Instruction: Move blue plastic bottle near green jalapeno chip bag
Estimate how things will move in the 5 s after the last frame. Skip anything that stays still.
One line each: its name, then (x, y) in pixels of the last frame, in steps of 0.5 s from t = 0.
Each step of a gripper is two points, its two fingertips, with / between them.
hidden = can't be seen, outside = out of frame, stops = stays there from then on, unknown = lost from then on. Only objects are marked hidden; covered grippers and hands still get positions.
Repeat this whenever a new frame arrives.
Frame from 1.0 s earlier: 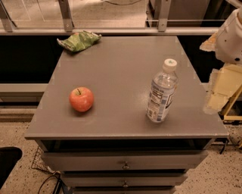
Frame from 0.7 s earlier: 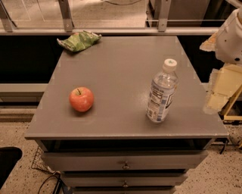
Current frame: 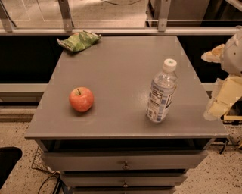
clear plastic bottle with blue label: (162, 93) (162, 93) (162, 93) (162, 93) (162, 93) (162, 93) (161, 93) (161, 93) (160, 91) (153, 78) (139, 55)
robot gripper with cream fingers: (208, 117)/(202, 57) (200, 123)/(198, 68) (192, 128)/(194, 78) (185, 128)/(187, 76) (174, 126)/(176, 74) (163, 120)/(166, 74) (152, 108)/(158, 79) (151, 101)/(157, 82) (151, 98)/(157, 82) (144, 85)/(150, 69) (131, 60)/(137, 47)

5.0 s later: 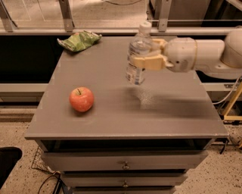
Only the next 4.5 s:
clear plastic bottle with blue label: (139, 55) (122, 41) (108, 33) (96, 30) (90, 30) (88, 32) (85, 35) (83, 36) (81, 37) (79, 38)
robot gripper with cream fingers: (131, 60)/(137, 47) (114, 44)/(120, 32) (100, 36)/(105, 25) (87, 31)/(92, 22) (81, 31)/(87, 22) (79, 32)/(84, 24) (76, 35)/(82, 27) (74, 37)/(79, 29) (71, 38)/(78, 30) (70, 43)/(75, 30)

